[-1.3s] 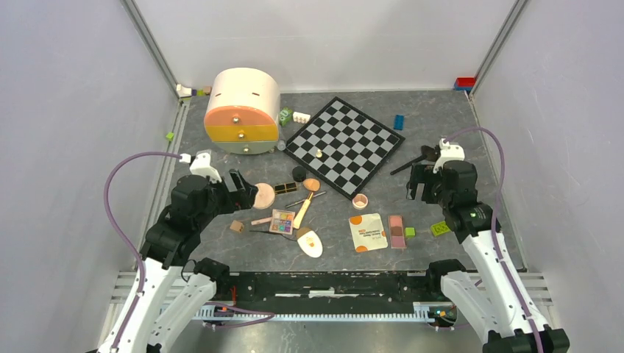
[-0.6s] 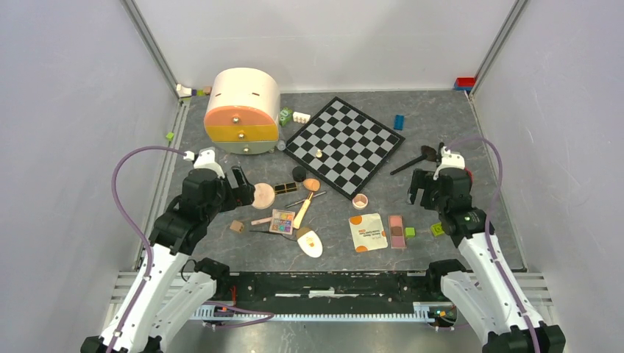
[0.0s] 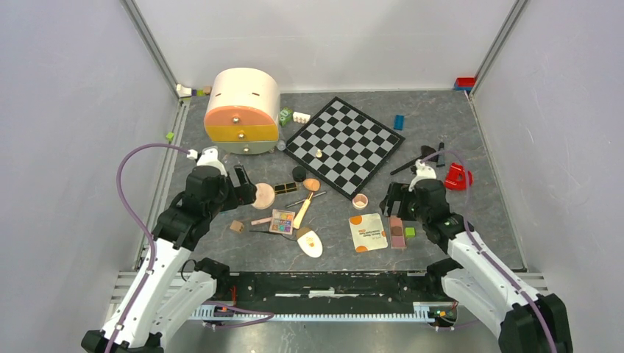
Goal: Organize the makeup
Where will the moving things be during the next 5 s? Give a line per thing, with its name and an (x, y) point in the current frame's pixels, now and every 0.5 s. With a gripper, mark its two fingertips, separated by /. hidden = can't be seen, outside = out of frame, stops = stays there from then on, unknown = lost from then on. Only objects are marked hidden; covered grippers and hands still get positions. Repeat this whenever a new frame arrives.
orange organizer drawer: (240, 110) (240, 110) (240, 110) (240, 110) (240, 110) (240, 110) (240, 115) (241, 121) (240, 130) stops
robot's left gripper: (228, 193)/(255, 187) (237, 162)/(260, 151) (226, 135)/(239, 124) (233, 124)/(243, 118) (231, 122)/(241, 118) (238, 123)/(244, 121) (236, 127)/(242, 125) (234, 139)/(239, 137) (233, 152)/(238, 151) (228, 155)/(242, 150) (222, 161)/(243, 154)

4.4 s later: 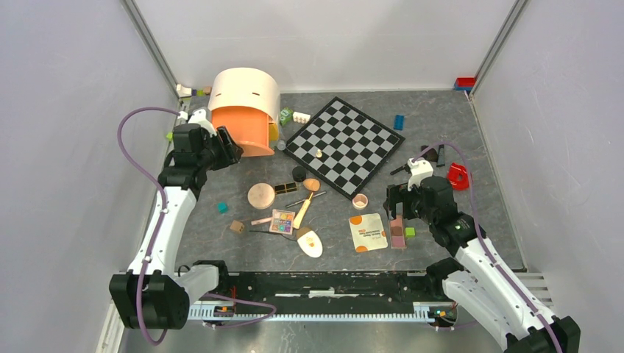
white oval bottle with tan cap: (309, 242) (311, 242) (313, 242) (315, 242) (316, 243) (318, 243) (320, 243) (322, 243) (324, 243) stops
robot's left gripper: (228, 154)/(242, 150) (222, 160)/(243, 153) (235, 188)/(257, 184) (238, 192)/(259, 188) (225, 192)/(246, 187) stops
robot's right gripper: (384, 204)/(410, 197) (384, 205)/(409, 198) (384, 205)/(409, 199) (366, 211)/(391, 202) (285, 228)/(300, 212) (278, 250)/(294, 237) (298, 241)/(320, 229) (286, 237)/(305, 223) (282, 242)/(300, 226) (280, 238)/(298, 220) (275, 237)/(290, 221)

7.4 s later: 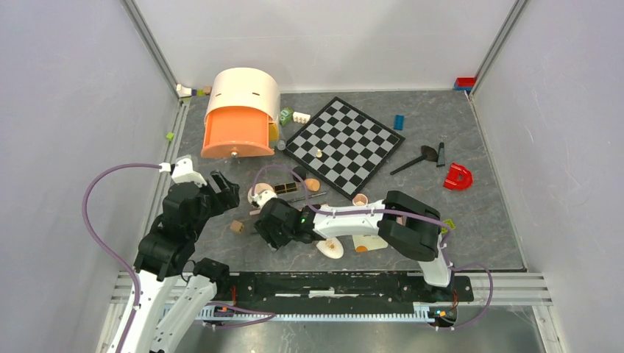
slim pink makeup stick: (266, 210) hidden hidden (265, 199) stops
thin black makeup brush: (273, 234) (274, 232) (275, 230) (277, 231) hidden hidden hidden (288, 233) stops
robot's left gripper: (214, 193)/(237, 185) (214, 193)/(238, 185) (214, 193)/(238, 185) (215, 193)/(239, 185) (215, 193)/(239, 185) (215, 193)/(239, 185) (233, 195)/(253, 188) (242, 202)/(260, 196) (242, 198)/(261, 192) (237, 197)/(258, 193) (236, 198)/(258, 195)
robot's right gripper: (269, 243)/(282, 231) (267, 238)/(282, 225) (259, 231)/(274, 218) (272, 235)/(285, 218) (287, 250)/(297, 235) (293, 248)/(299, 241) (310, 249)/(316, 241) (312, 245)/(320, 235) (306, 238)/(320, 214) (302, 241)/(315, 218) (296, 241)/(310, 219)

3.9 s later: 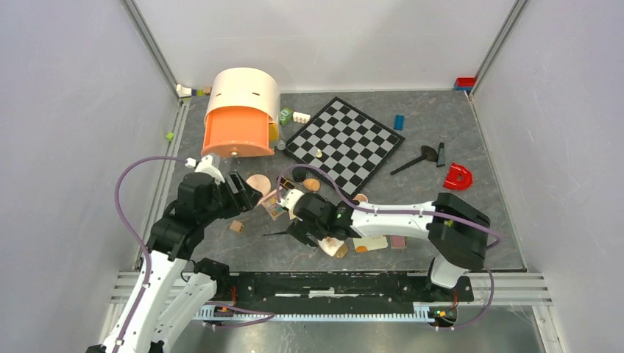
robot's right gripper: (308, 238)/(323, 215) (302, 242)/(316, 218) (296, 241)/(310, 219) (300, 235)/(311, 221) (303, 230)/(310, 222) (311, 234)/(316, 228) (303, 231)/(310, 222) (311, 247)/(325, 225) (312, 245)/(326, 225) (317, 237)/(326, 224) (300, 242)/(305, 234)

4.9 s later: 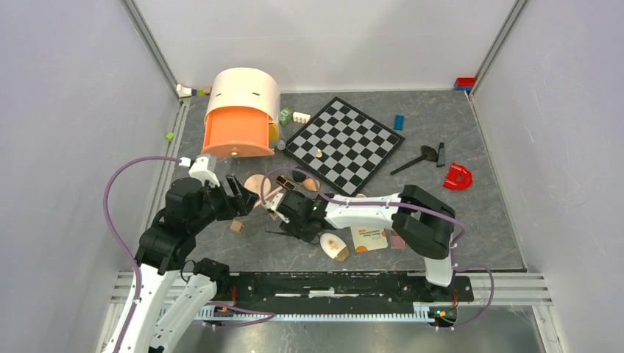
thin black makeup brush: (290, 235) (287, 240) (290, 239) (296, 236) (307, 222) stops
robot's right gripper: (304, 241)/(309, 232) (299, 243)/(304, 235) (299, 241)/(304, 233) (308, 239)/(313, 231) (313, 232)/(318, 224) (325, 238)/(338, 220) (324, 222)/(334, 198) (328, 218)/(333, 202) (333, 219)/(334, 216) (331, 222)/(337, 199) (328, 221)/(331, 199)

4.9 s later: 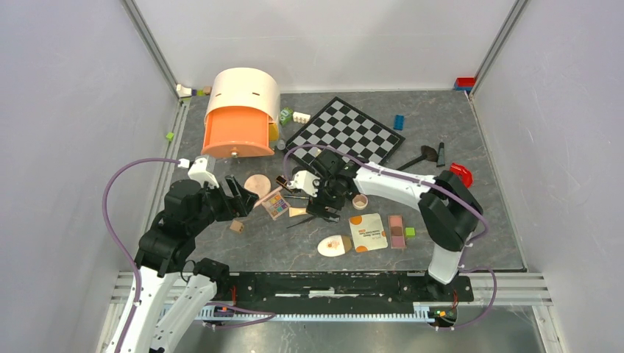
thin black makeup brush: (309, 219) (313, 229) (316, 236) (315, 236) (314, 236) (312, 238) (309, 234) (307, 231) (305, 230) (304, 231) (300, 234)
robot's right gripper: (328, 220)/(332, 197) (332, 218)/(333, 215) (333, 206)/(333, 206) (332, 220)/(339, 198) (329, 230)/(341, 209) (321, 238)/(331, 214) (315, 230)/(322, 218) (308, 230)/(316, 223) (303, 238)/(320, 218) (319, 224)/(334, 204) (316, 233)/(328, 213)

